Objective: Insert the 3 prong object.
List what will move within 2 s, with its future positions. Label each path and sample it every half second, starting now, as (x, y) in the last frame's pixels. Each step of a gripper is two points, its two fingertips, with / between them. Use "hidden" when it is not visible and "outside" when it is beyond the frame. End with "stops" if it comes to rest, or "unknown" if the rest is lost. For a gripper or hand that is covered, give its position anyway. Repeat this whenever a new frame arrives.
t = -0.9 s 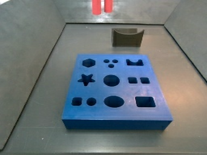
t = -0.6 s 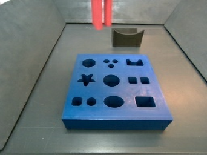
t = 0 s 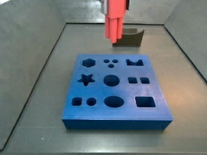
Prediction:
red three-prong peg: (115, 17) (116, 34) (113, 46) (112, 50) (112, 54)
robot gripper: (105, 14)/(128, 10) (107, 35)/(127, 31) (106, 47)/(124, 42) (106, 52)/(123, 47) (105, 56)/(122, 51)

